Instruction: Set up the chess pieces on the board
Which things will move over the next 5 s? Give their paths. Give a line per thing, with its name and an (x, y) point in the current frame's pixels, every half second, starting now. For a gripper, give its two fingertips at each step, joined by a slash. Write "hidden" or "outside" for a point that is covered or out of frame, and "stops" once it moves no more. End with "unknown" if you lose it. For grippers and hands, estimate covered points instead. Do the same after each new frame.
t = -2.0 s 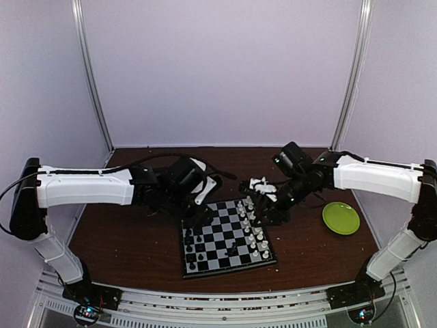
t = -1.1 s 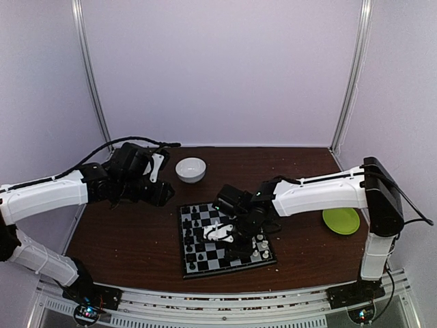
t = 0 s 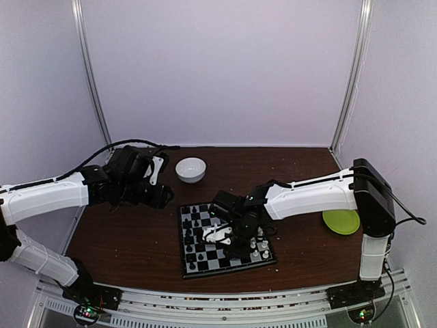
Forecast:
black chess pawn: hidden hidden hidden (230, 250) (226, 222) (225, 217) (227, 213) (226, 215) (227, 214) (228, 213) (227, 218)
left gripper: (163, 208)/(173, 195) (163, 208)/(173, 195) (163, 208)/(173, 195) (177, 212)/(183, 203) (203, 201)/(204, 198) (222, 209)/(222, 206) (228, 210)/(228, 207) (223, 204)/(223, 200) (227, 211)/(226, 207) (229, 211)/(228, 208) (228, 217)/(228, 214)
right gripper: (225, 254)/(228, 258) (226, 254)/(228, 258) (227, 255)/(228, 258) (228, 250)/(230, 253) (225, 222)/(227, 224) (223, 216)/(225, 218) (227, 213)/(229, 215) (225, 214)/(227, 216) (226, 214)/(228, 216) (227, 214)/(229, 216) (232, 213)/(236, 217)

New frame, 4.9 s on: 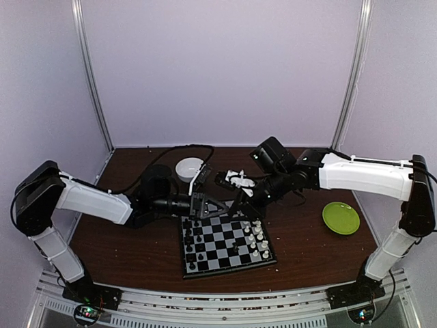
black chess pawn: (228, 213) (222, 241) hidden hidden hidden hidden (201, 265) stops
left gripper: (229, 210)/(229, 208) (222, 242)/(225, 239) (207, 262)/(211, 260) (201, 266)/(205, 264) (200, 267)/(206, 264) (205, 258)/(214, 253) (221, 241)/(232, 231) (232, 252)/(242, 243) (233, 255)/(242, 246) (229, 247)/(239, 236) (225, 238)/(236, 226)
right gripper: (227, 214)/(231, 219) (252, 208)/(256, 211) (255, 208)/(259, 210) (254, 208)/(258, 211) (254, 208)/(257, 211) (256, 208)/(259, 210) (263, 201)/(266, 203) (274, 184)/(276, 187) (274, 185)/(276, 187) (272, 191)/(274, 194) (270, 197)/(272, 200)

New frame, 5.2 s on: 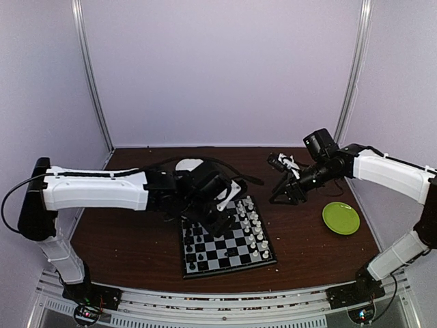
black chess piece: (230, 253) (230, 253) (230, 253) (230, 253) (230, 253) (230, 242) (231, 202) (232, 194) (232, 196) (232, 197) hidden
left gripper: (223, 235)/(234, 221) (185, 216)/(194, 204) (175, 212)/(183, 200) (176, 213)/(184, 201) (178, 212)/(185, 200) (182, 209)/(188, 198) (208, 200)/(211, 193) (225, 199)/(227, 193) (233, 199)/(233, 193) (220, 195)/(221, 193) (184, 196)/(187, 193)
right gripper: (269, 200)/(272, 203) (245, 238)/(249, 242) (233, 252)/(237, 257) (228, 252)/(231, 257) (228, 252)/(231, 257) (228, 241)/(230, 244) (230, 201)/(232, 204) (232, 193)/(234, 196) (232, 196)/(234, 200) (240, 201)/(244, 208) (261, 209)/(265, 213)

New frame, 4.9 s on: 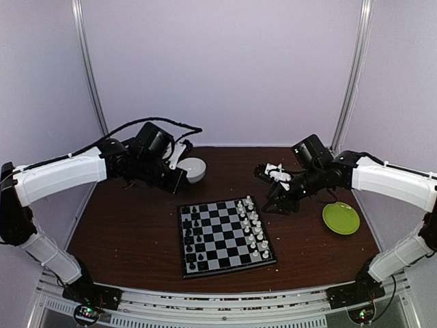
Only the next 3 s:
left gripper: (186, 190)/(188, 187) (180, 212)/(184, 210) (184, 214)/(187, 213) (184, 216)/(188, 214) (184, 216)/(190, 215) (182, 213)/(189, 211) (159, 172)/(168, 152)
right gripper: (262, 208)/(265, 212) (260, 211)/(264, 215) (260, 212)/(263, 216) (259, 214)/(262, 216) (259, 215)/(262, 218) (261, 213)/(264, 216) (305, 143)/(318, 160)

